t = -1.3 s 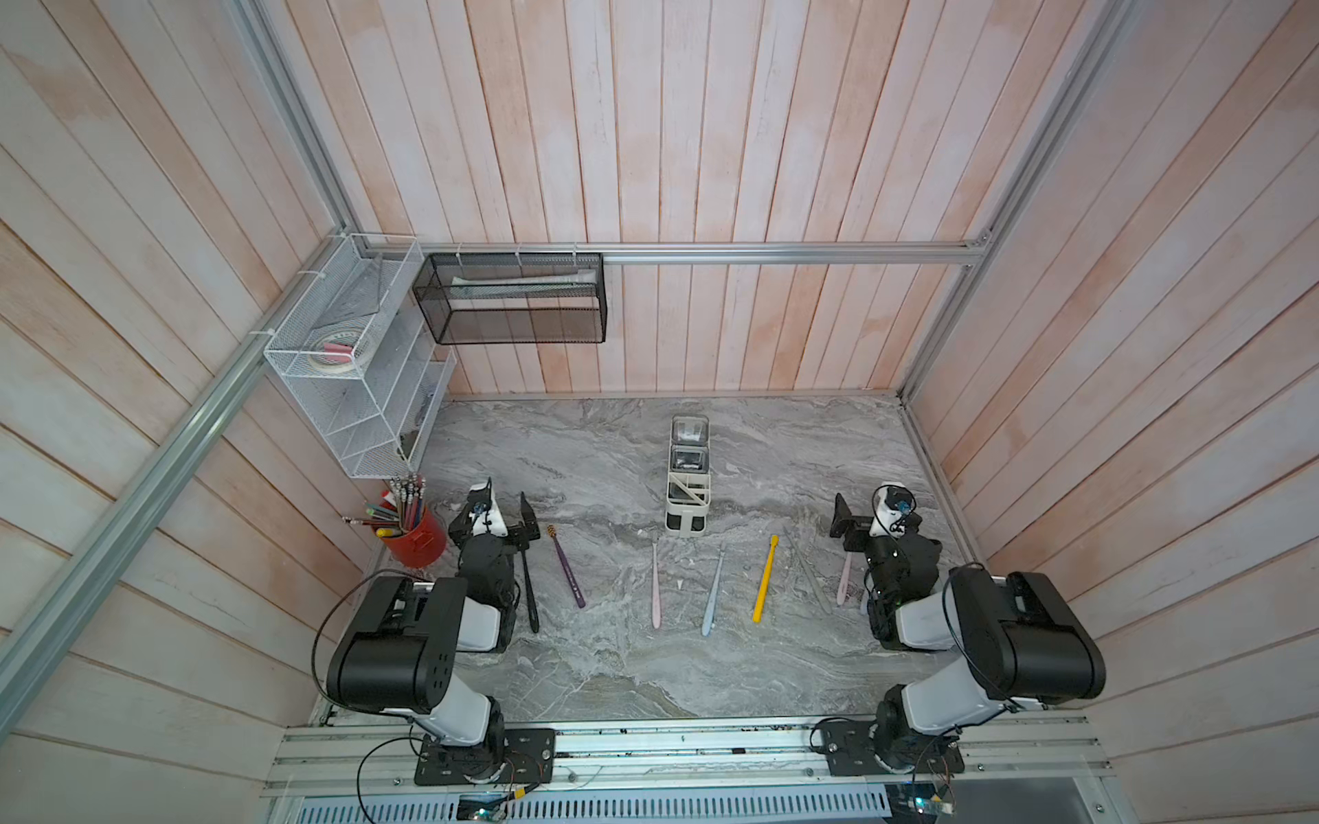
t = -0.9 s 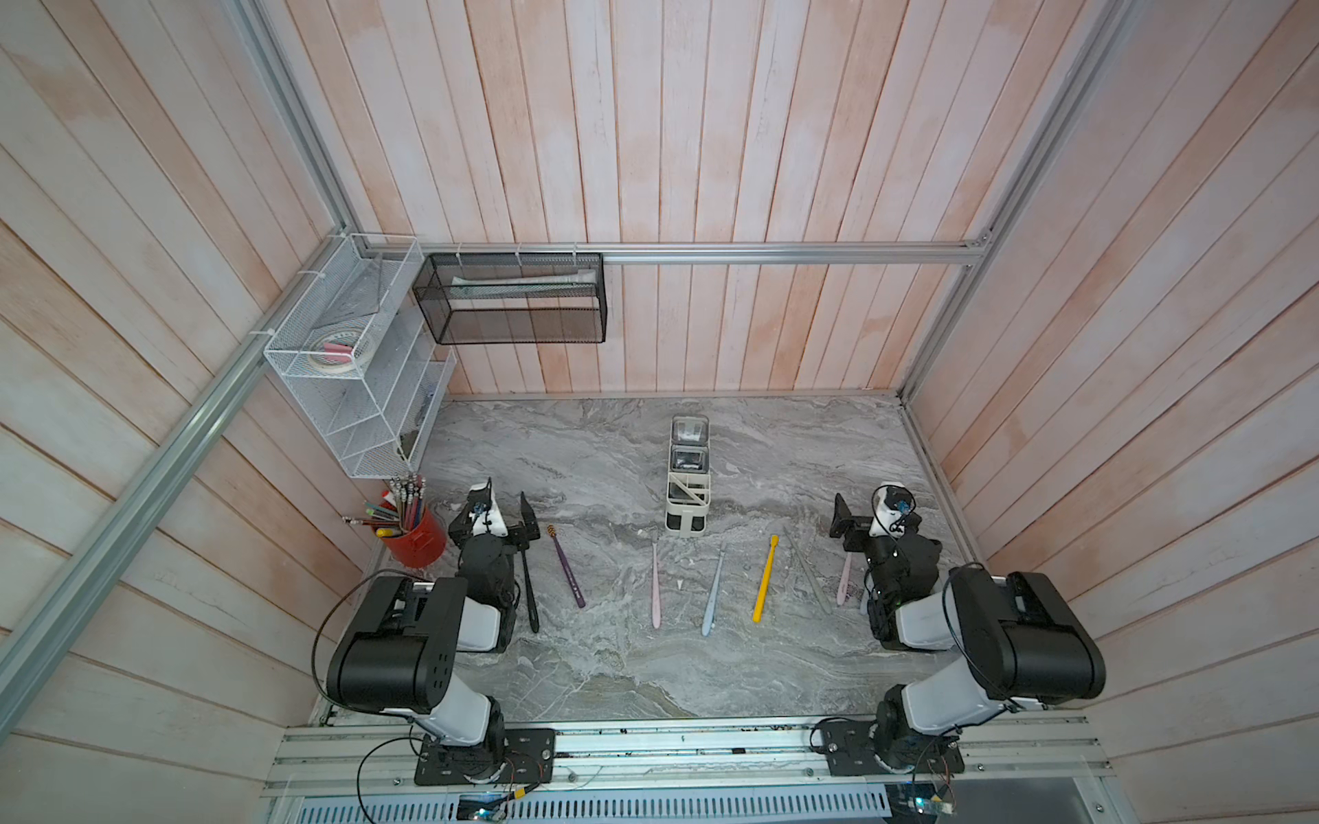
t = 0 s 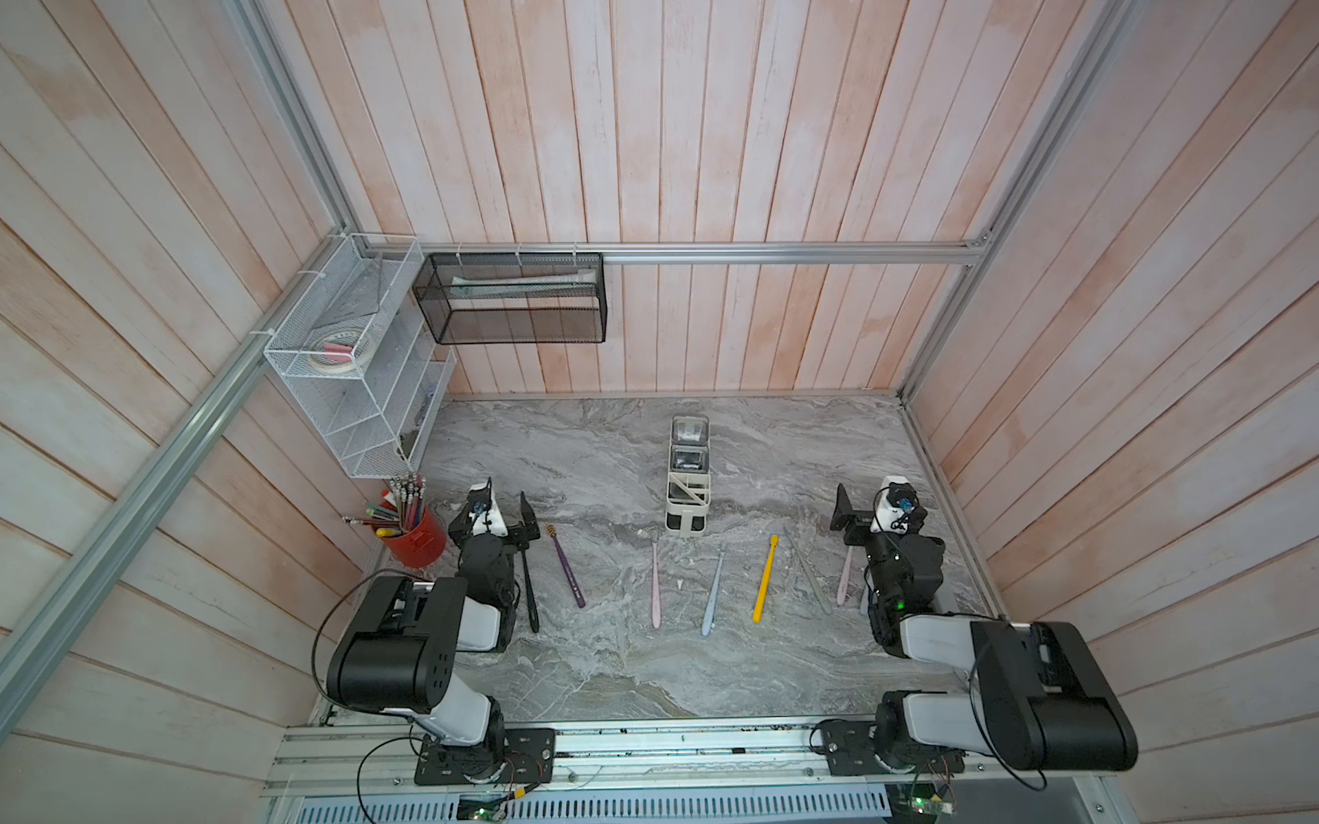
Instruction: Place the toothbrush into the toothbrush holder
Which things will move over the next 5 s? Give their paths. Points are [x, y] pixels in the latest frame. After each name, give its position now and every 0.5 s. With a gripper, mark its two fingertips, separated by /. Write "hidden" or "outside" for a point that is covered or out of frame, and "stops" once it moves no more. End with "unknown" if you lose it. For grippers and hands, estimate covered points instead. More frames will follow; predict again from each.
robot's left gripper: [470, 505]/[522, 495] [448, 467]/[504, 451] [461, 487]/[502, 456] [490, 552]/[531, 515] [499, 575]/[538, 544] [504, 576]/[543, 551] [519, 606]/[556, 586] [518, 619]/[545, 604] [525, 614]/[543, 603] stops
robot's right gripper: [840, 487]/[894, 489] [844, 461]/[892, 469] [840, 469]/[876, 483] [808, 478]/[846, 487] [802, 481]/[840, 489] stops

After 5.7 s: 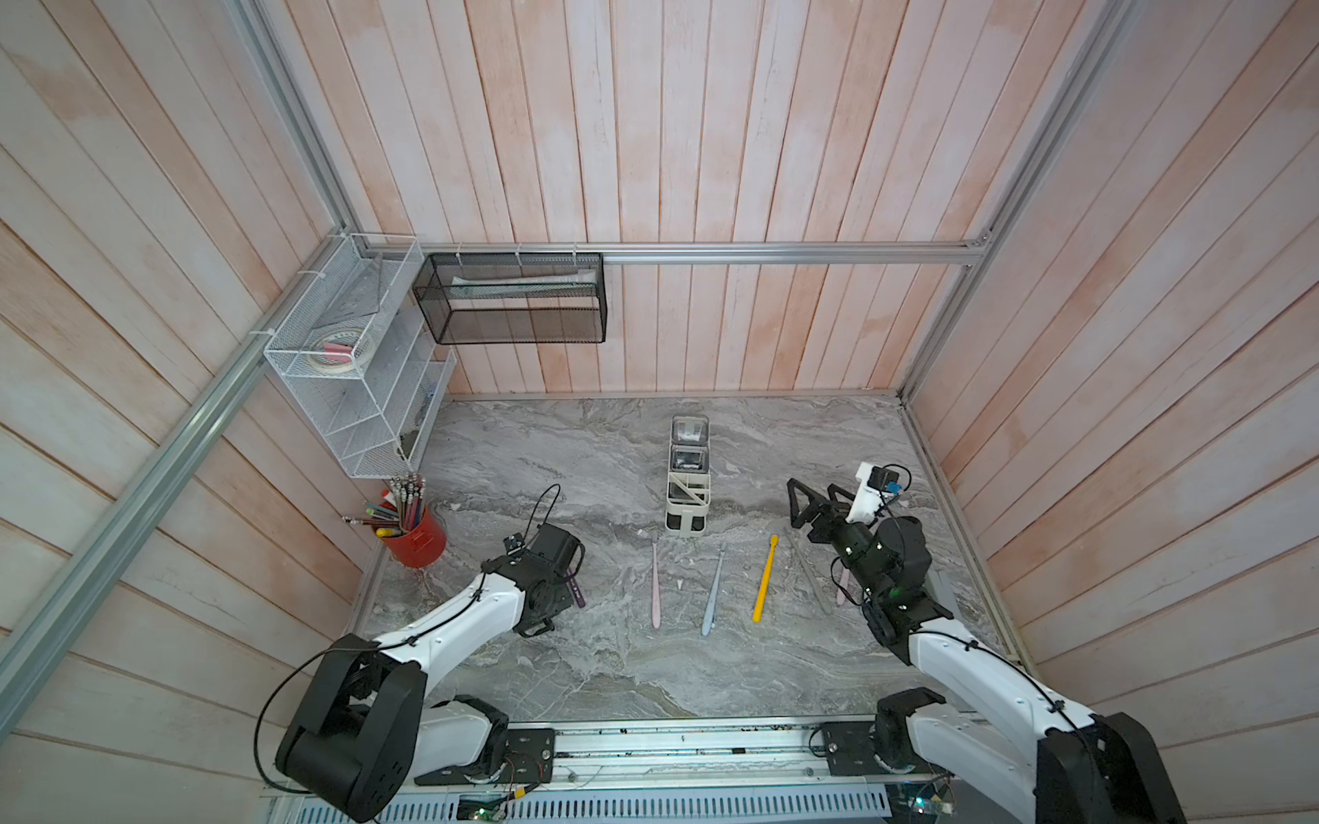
black toothbrush: hidden hidden [569, 587] [606, 583] [620, 581] stops
purple toothbrush: [567, 566] [567, 566] hidden hidden hidden hidden hidden hidden hidden hidden [604, 550]
robot's left gripper: [540, 606]/[545, 604] [547, 603]/[549, 602] [556, 590]/[557, 589] [556, 595]/[573, 588] [566, 599]/[601, 583] [558, 584]/[585, 569] [573, 584]/[588, 577] [575, 582]/[583, 579] [572, 583]/[577, 581] [559, 562]/[564, 560] [601, 584]/[607, 583]
robot's right gripper: [790, 482]/[828, 487] [758, 481]/[791, 481] [726, 505]/[755, 497] [708, 515]/[733, 506] [721, 510]/[751, 499] [730, 507]/[762, 496] [730, 509]/[763, 497] [730, 511]/[762, 499] [730, 506]/[762, 494] [714, 510]/[744, 499] [698, 519]/[716, 511]

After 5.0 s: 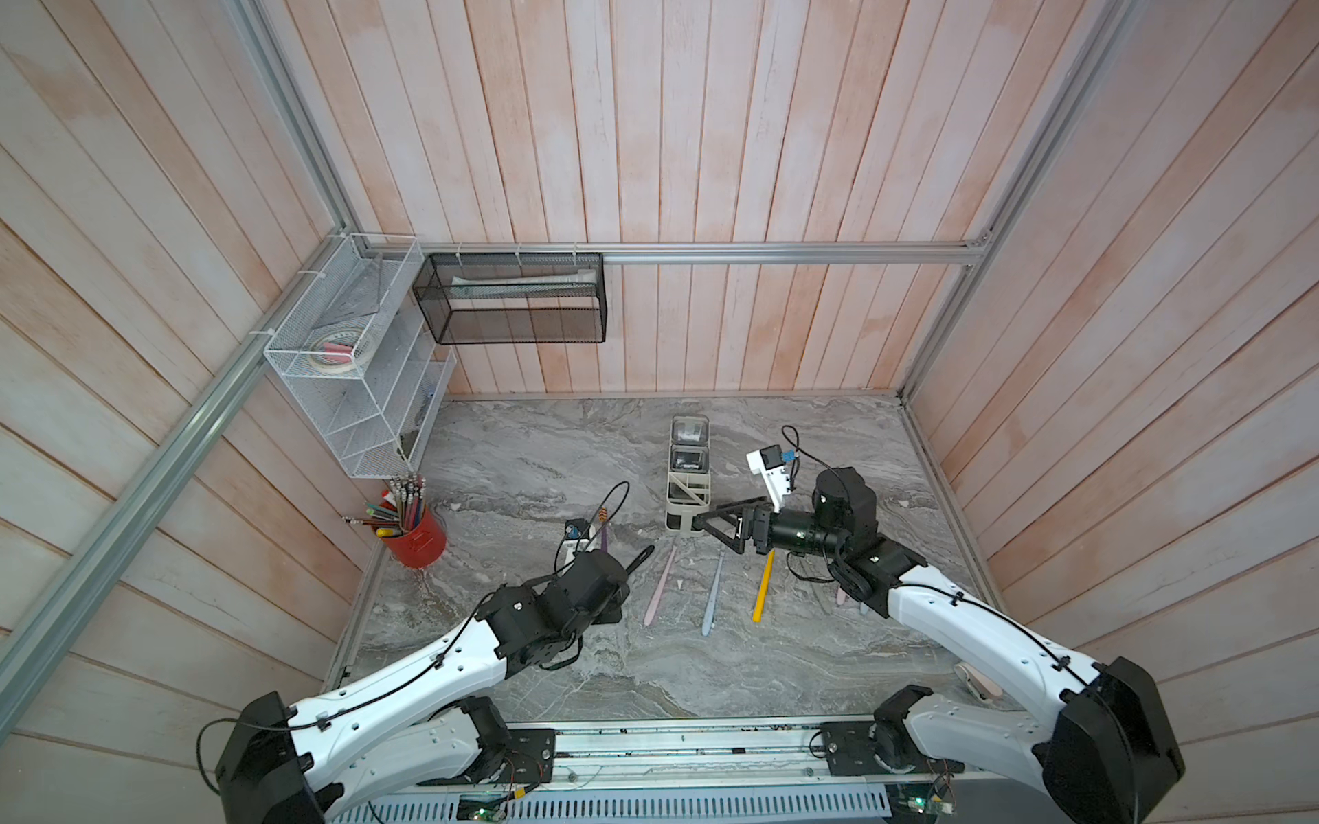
purple toothbrush: [604, 550] [634, 548] [664, 546] [667, 545] [670, 544] [674, 540] [687, 524] [706, 477] [703, 443] [686, 441] [682, 433]
robot's left gripper: [601, 584]/[607, 583] [626, 584]/[631, 584] [654, 582]/[659, 583] [663, 581]/[668, 582] [664, 582]/[670, 583] [659, 581]/[672, 584] [620, 559]/[676, 565] [588, 557]/[648, 561] [587, 569]/[645, 573] stops
robot's right gripper: [698, 519]/[716, 511] [688, 524]/[696, 521] [670, 529]/[684, 527] [660, 524]/[674, 522] [662, 518]/[669, 517] [662, 516]/[665, 515] [690, 481]/[693, 480] [711, 443]/[715, 442] [703, 401]/[708, 400] [679, 407]/[683, 405] [675, 398]/[679, 396]

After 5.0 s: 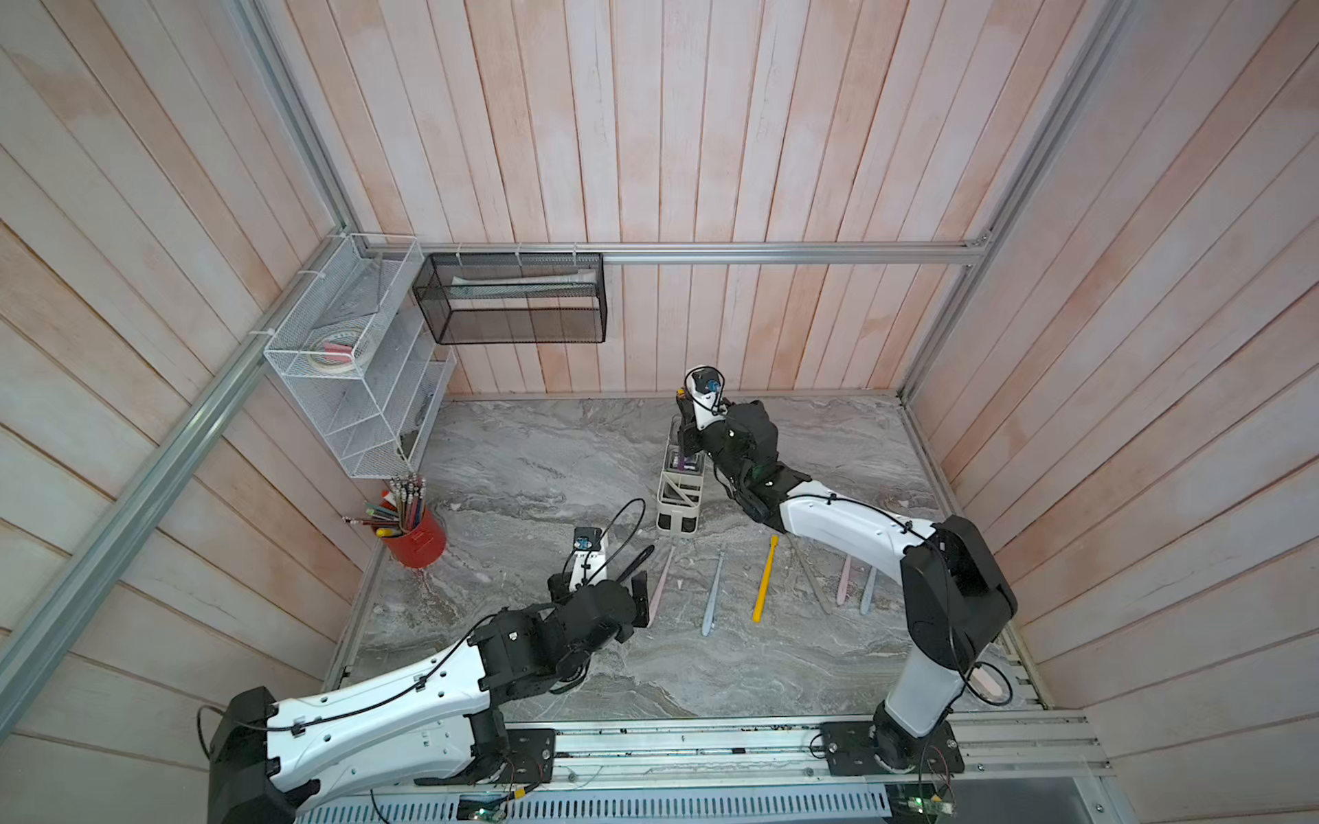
purple toothbrush: [682, 433] [676, 443] [676, 461] [675, 471] stops
robot's left gripper: [588, 572]/[645, 576] [587, 572]/[644, 575] [587, 572]/[643, 575] [587, 574]/[643, 578] [587, 575]/[644, 579] [588, 575]/[644, 579] [586, 588]/[642, 587] [590, 602]/[644, 600] [562, 600]/[608, 590] [574, 605]/[608, 599] [580, 608]/[603, 603]
robot's right gripper: [675, 398]/[679, 396] [663, 408]/[667, 406] [666, 431]/[670, 428] [666, 439]/[670, 437] [660, 454]/[675, 445] [661, 449]/[691, 432] [706, 444]/[754, 425] [738, 496]/[788, 495] [734, 512]/[782, 511] stops

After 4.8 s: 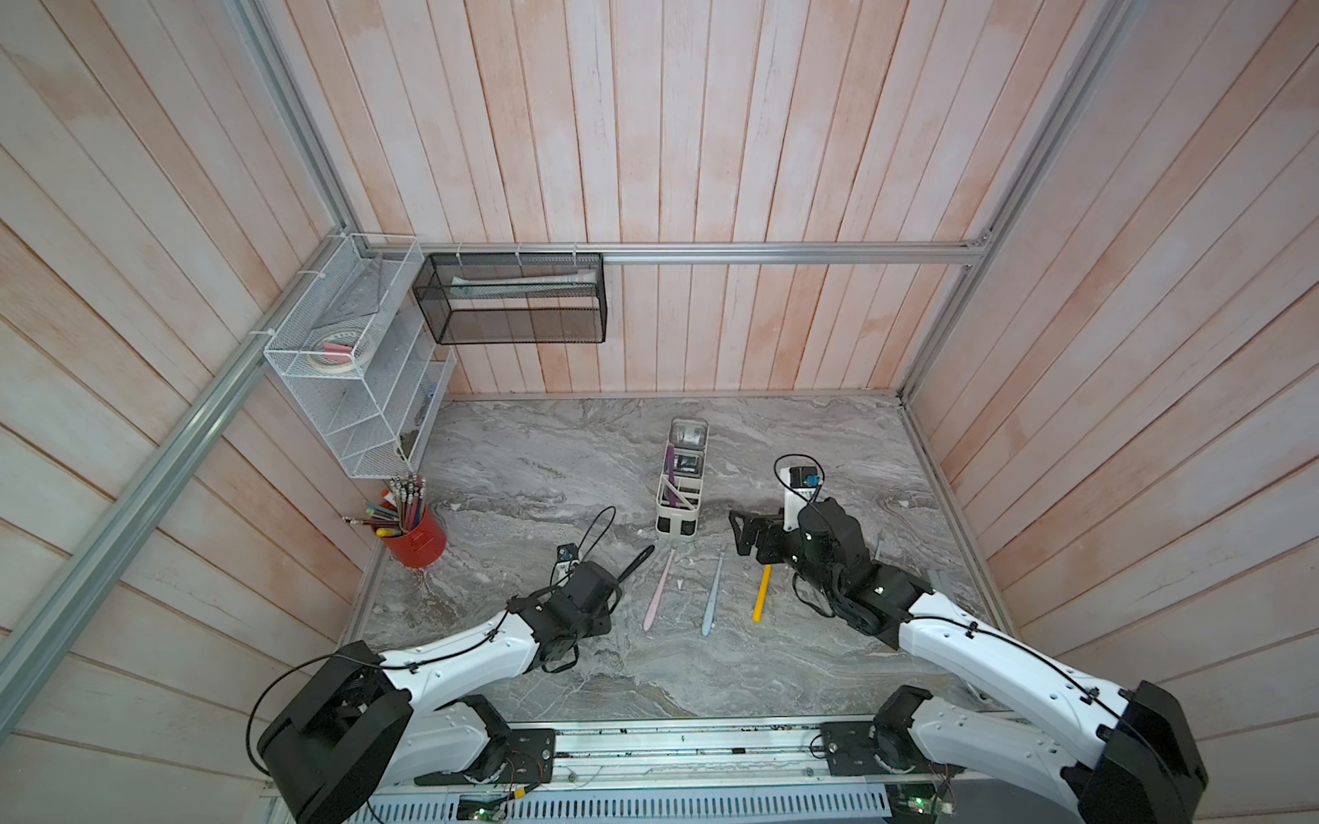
robot's left gripper: [577, 610]/[603, 606] [585, 602]/[603, 599] [585, 614]/[601, 610] [583, 617]/[603, 613] [591, 612]/[603, 610] [594, 616]/[607, 615] [599, 613]/[608, 613] [600, 617]/[610, 616] [603, 618]/[607, 617] [601, 624]/[605, 624] [614, 625]/[618, 626]
robot's right gripper: [731, 514]/[778, 512] [730, 514]/[776, 511] [729, 513]/[776, 510] [728, 514]/[774, 511] [730, 512]/[776, 509] [731, 512]/[777, 509] [732, 511]/[778, 508] [734, 510]/[780, 507] [734, 510]/[780, 507] [721, 519]/[764, 516] [692, 534]/[728, 532]

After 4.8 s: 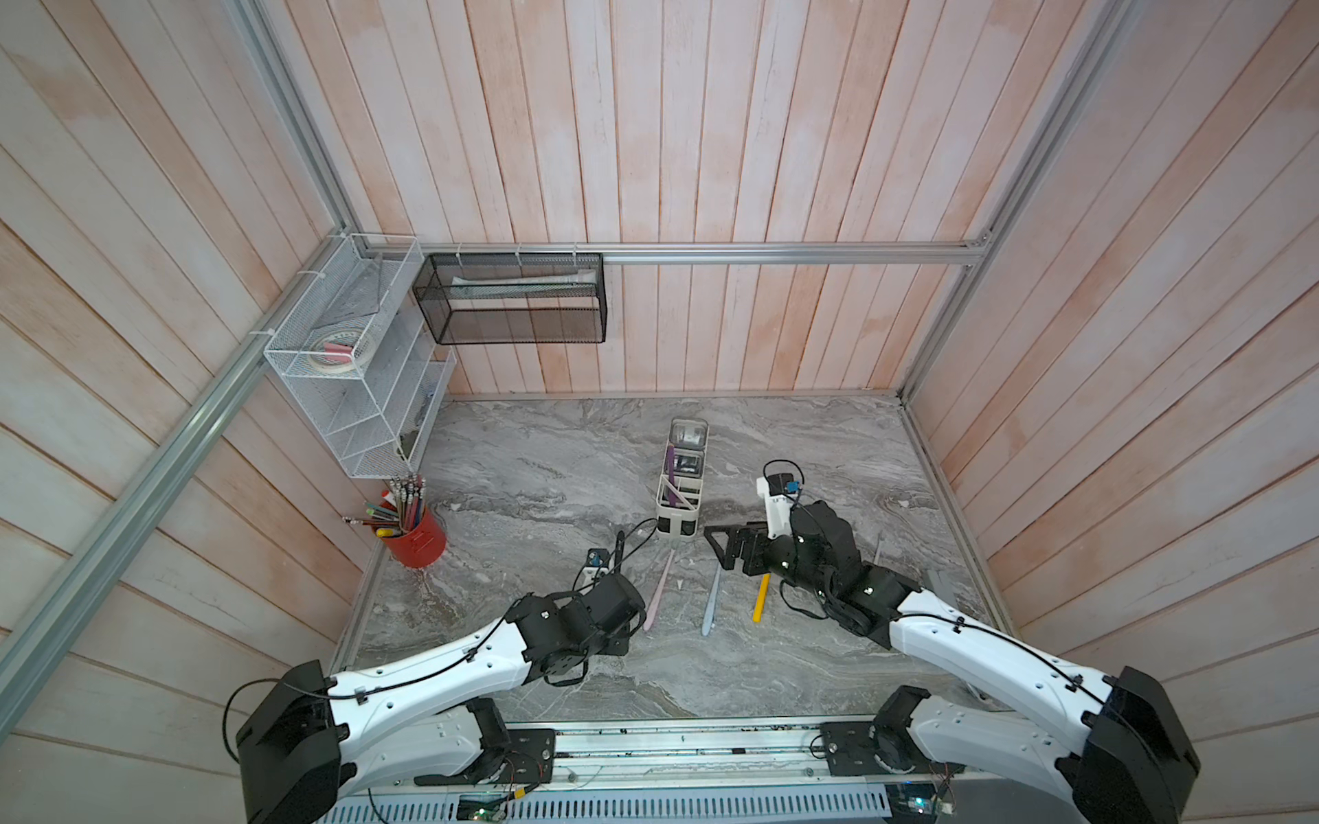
black toothbrush: [616, 573] [636, 572] [655, 571] [655, 566] [657, 562] [656, 560] [657, 560] [661, 556] [667, 548] stops
robot's left gripper: [609, 621]/[613, 622] [627, 633]/[631, 633] [646, 625]/[649, 626] [648, 619]/[652, 620] [651, 613]/[655, 614] [650, 614]/[655, 615] [632, 610]/[664, 614] [624, 600]/[660, 602] [636, 587]/[659, 587] [648, 590]/[664, 590] [658, 593]/[670, 592]
robot's right gripper: [706, 530]/[745, 526] [676, 537]/[703, 541] [662, 544]/[681, 547] [653, 551]/[664, 552] [650, 553]/[654, 554] [648, 553]/[650, 554] [648, 555]/[650, 555] [669, 534]/[671, 535] [662, 538]/[661, 539] [657, 542]/[655, 544] [652, 543]/[650, 544]

